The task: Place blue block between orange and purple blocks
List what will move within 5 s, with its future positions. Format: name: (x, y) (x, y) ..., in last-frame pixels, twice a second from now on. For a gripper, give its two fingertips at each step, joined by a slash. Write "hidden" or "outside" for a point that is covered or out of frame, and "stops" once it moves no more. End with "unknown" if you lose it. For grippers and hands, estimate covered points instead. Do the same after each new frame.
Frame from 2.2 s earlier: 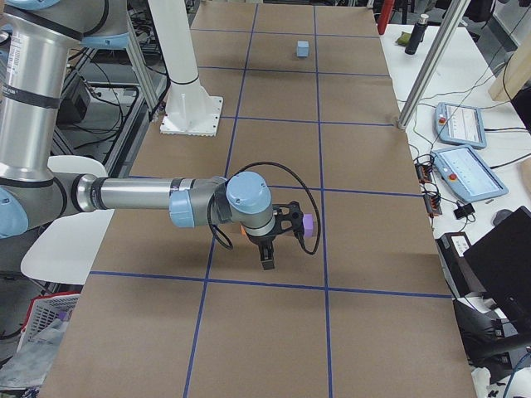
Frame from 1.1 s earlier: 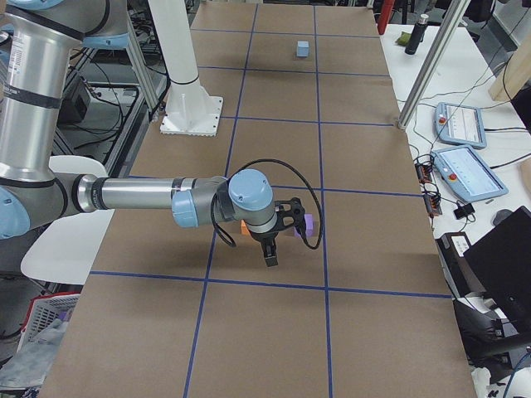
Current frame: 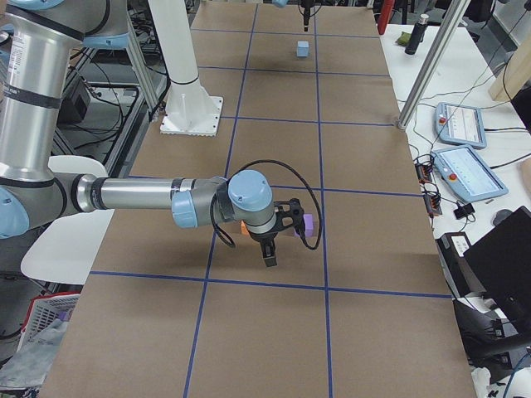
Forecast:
light blue block: (303, 49) (303, 49) (303, 49) (306, 49) (308, 53) (300, 72) (292, 94) (288, 111) hidden hidden hidden
robot's left gripper: (306, 28)/(305, 35) (305, 44)/(305, 51) (302, 49)/(301, 56) (302, 52)/(302, 56) (310, 51)/(309, 56) (302, 70)/(301, 74) (286, 100)/(286, 106) (285, 115)/(285, 121) (289, 108)/(288, 118) (296, 69)/(293, 80) (306, 28)/(301, 37)
robot's right gripper: (268, 231)/(273, 259) (267, 231)/(273, 260) (267, 232)/(272, 260) (267, 232)/(272, 260) (268, 229)/(274, 258) (272, 219)/(279, 246) (274, 212)/(281, 240) (277, 210)/(284, 237) (280, 206)/(288, 233) (296, 181)/(304, 206) (303, 146)/(307, 166)

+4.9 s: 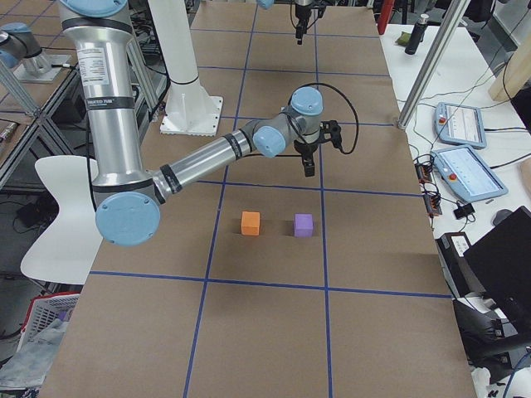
light blue block: hidden (287, 117) (287, 117) (287, 117) (287, 117) (292, 118) (297, 120) (302, 121) (298, 162) (291, 192) (283, 213)
robot's left gripper: (303, 37)/(299, 47) (310, 2)/(304, 10) outside outside outside outside outside stops
robot's right gripper: (303, 154)/(308, 176) (299, 122)/(301, 139) (285, 108)/(286, 122) (285, 103)/(285, 115) (285, 110)/(286, 122) (284, 113)/(285, 123) (288, 114)/(289, 122) (297, 119)/(299, 128) (296, 155)/(299, 166) (282, 198)/(283, 212) (277, 213)/(277, 226)

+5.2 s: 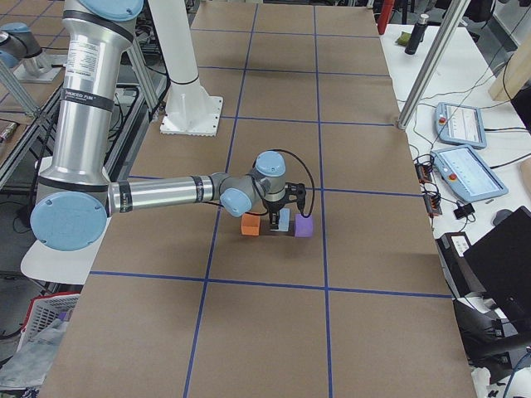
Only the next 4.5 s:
robot's right gripper: (276, 214)/(276, 228) (273, 216)/(273, 228) (273, 209)/(274, 228) (278, 209)/(280, 230) (284, 227)/(291, 252) (278, 235)/(284, 262) stops

